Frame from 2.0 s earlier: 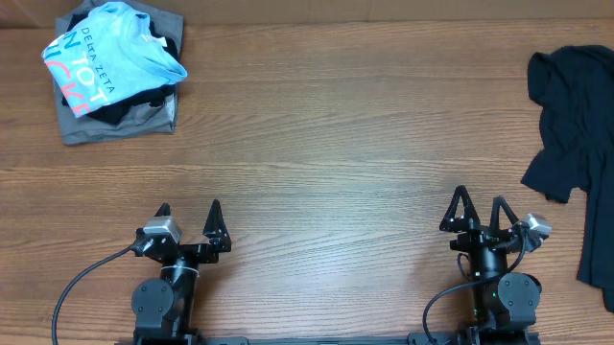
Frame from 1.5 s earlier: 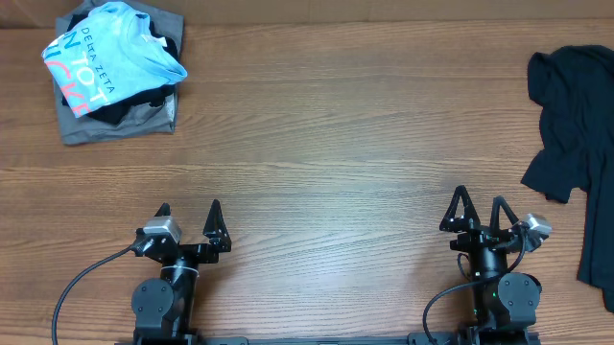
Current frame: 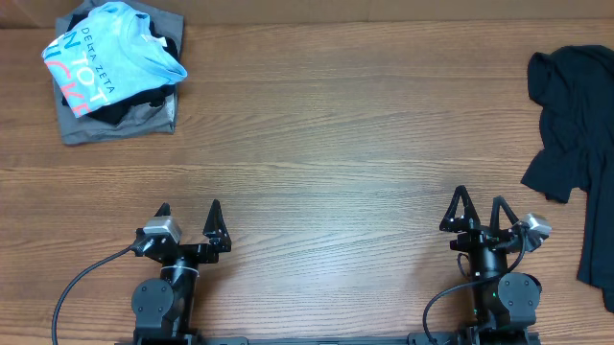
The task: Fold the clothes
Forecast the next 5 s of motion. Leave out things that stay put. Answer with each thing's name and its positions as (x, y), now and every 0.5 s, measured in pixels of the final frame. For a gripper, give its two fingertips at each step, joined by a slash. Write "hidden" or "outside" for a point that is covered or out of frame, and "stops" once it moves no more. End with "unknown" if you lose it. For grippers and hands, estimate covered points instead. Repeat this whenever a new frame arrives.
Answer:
black t-shirt: (585, 158) (585, 158) (585, 158) (585, 158) (585, 158) (585, 158) (585, 158) (585, 158) (550, 149) (491, 134) (429, 125)
robot's right gripper: (459, 188)/(496, 199) (439, 193)/(463, 198) (439, 190)/(469, 184) (491, 91)/(540, 113) (518, 83)/(563, 103) (535, 83)/(572, 101) (529, 95)/(558, 110) (540, 101)/(552, 107) (555, 99)/(555, 99) (502, 45)/(502, 45) (312, 83)/(312, 83)

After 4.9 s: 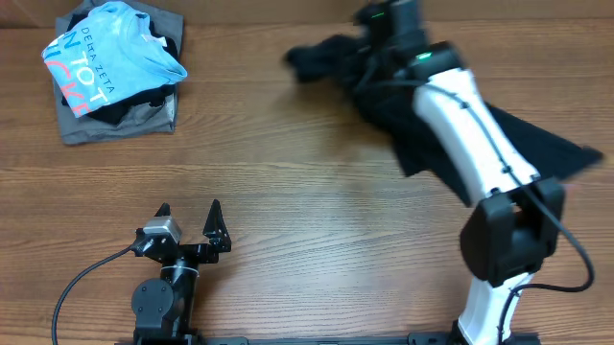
black t-shirt: (443, 123) (374, 133) (365, 135) (367, 138) (368, 141) (361, 145) (354, 149) (356, 149) stops
robot's left gripper: (169, 205)/(215, 201) (169, 205)/(215, 201) (169, 205)/(215, 201) (169, 205)/(215, 201) (188, 194)/(229, 201) (215, 200)/(260, 229) (220, 190)/(263, 215) (228, 153)/(266, 173) (222, 142)/(259, 165) (253, 149)/(276, 180) (259, 154)/(273, 176)
robot's right gripper: (333, 73)/(333, 73) (301, 87)/(301, 87) (319, 87)/(319, 87) (285, 106)/(285, 106) (266, 130)/(266, 130) (251, 141)/(252, 141) (259, 141)/(259, 141) (263, 147)/(263, 147) (279, 146)/(279, 146) (279, 156)/(279, 156) (284, 154)/(284, 154)

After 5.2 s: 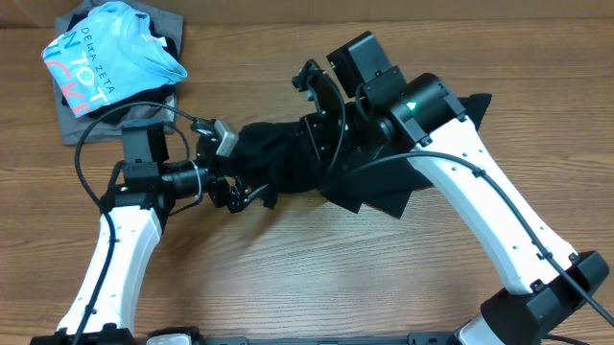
black t-shirt: (357, 153) (357, 153) (356, 154) (354, 156) (348, 156) (342, 155) (338, 154) (338, 154) (317, 161) (277, 174) (292, 166)
robot's left gripper: (252, 149)/(273, 179) (251, 152)/(265, 172) (259, 160)/(259, 160) (255, 153)/(256, 153) (190, 157)/(190, 157) (167, 165)/(167, 165) (167, 166)/(167, 166) (167, 168)/(167, 168) (169, 169)/(170, 169) (125, 161)/(125, 161) (88, 195)/(88, 195)
robot's right gripper: (292, 149)/(292, 149) (300, 143)/(300, 143) (297, 145)/(297, 145) (312, 150)/(358, 144) (391, 135)/(440, 144) (391, 180)/(431, 194) (385, 202)/(411, 213) (381, 202)/(400, 211) (396, 217)/(396, 217) (431, 170)/(431, 170) (477, 162)/(477, 162)

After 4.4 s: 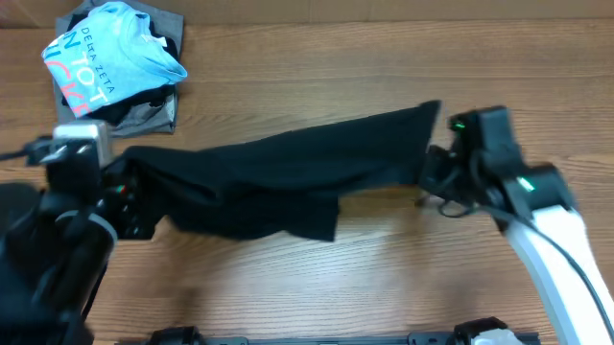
black t-shirt: (274, 175) (289, 167) (304, 159) (319, 151) (319, 165) stops
robot's left gripper: (135, 158)/(135, 158) (97, 187)/(98, 187) (58, 195)/(59, 195) (138, 11)/(138, 11) (182, 52)/(222, 45) (169, 67)/(216, 59) (215, 147)/(255, 143) (245, 234)/(300, 241) (253, 301)/(298, 295) (247, 320)/(287, 306) (251, 315)/(286, 302)
robot's right gripper: (419, 173)/(419, 173) (465, 168)/(465, 168) (541, 126)/(541, 126) (484, 29)/(489, 33) (461, 66)/(500, 91) (466, 83)/(510, 112) (466, 100)/(511, 129) (467, 99)/(513, 128) (458, 103)/(502, 130) (462, 101)/(505, 128) (459, 111)/(502, 138)

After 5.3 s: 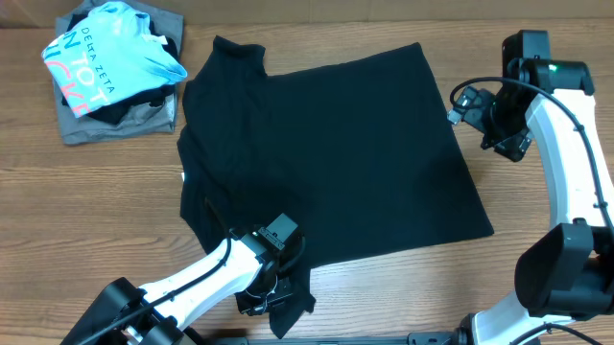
black t-shirt: (319, 168) (319, 168) (319, 168) (319, 168) (319, 168) (319, 168) (318, 168) (317, 172) (315, 169) (312, 150) (307, 144)
robot's left gripper: (269, 309)/(274, 307) (271, 309)/(271, 309) (270, 309)/(270, 309) (268, 311)/(268, 311) (267, 312)/(267, 312) (266, 312)/(267, 312) (265, 313)/(265, 313) (250, 325)/(250, 325) (243, 310)/(243, 310) (236, 243)/(239, 242) (214, 217)/(217, 216)
robot's right gripper: (454, 126)/(494, 151) (458, 167)/(489, 190) (465, 199)/(491, 224) (459, 213)/(476, 232) (466, 223)/(488, 246) (467, 222)/(493, 249) (464, 225)/(480, 244) (470, 235)/(470, 235) (480, 230)/(480, 231) (477, 189)/(477, 189) (478, 161)/(479, 161)

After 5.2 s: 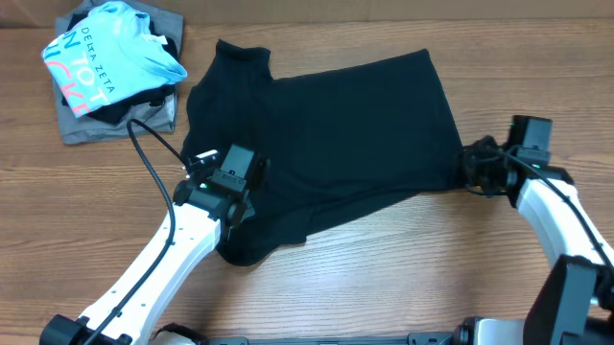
robot's left gripper: (214, 208)/(219, 207) (228, 237)/(266, 230) (220, 249)/(254, 235) (230, 242)/(255, 230) (228, 250)/(253, 239) (229, 249)/(250, 240) (237, 241)/(237, 241) (230, 202)/(230, 202) (217, 170)/(217, 170) (210, 155)/(217, 152) (194, 153)/(223, 144)
robot's right gripper: (462, 159)/(462, 160) (452, 159)/(452, 159) (451, 162)/(451, 162) (451, 162)/(451, 162) (451, 163)/(451, 163) (452, 163)/(452, 163) (452, 160)/(452, 160) (453, 145)/(453, 145) (461, 130)/(461, 130) (454, 132)/(457, 136) (444, 134)/(463, 159)

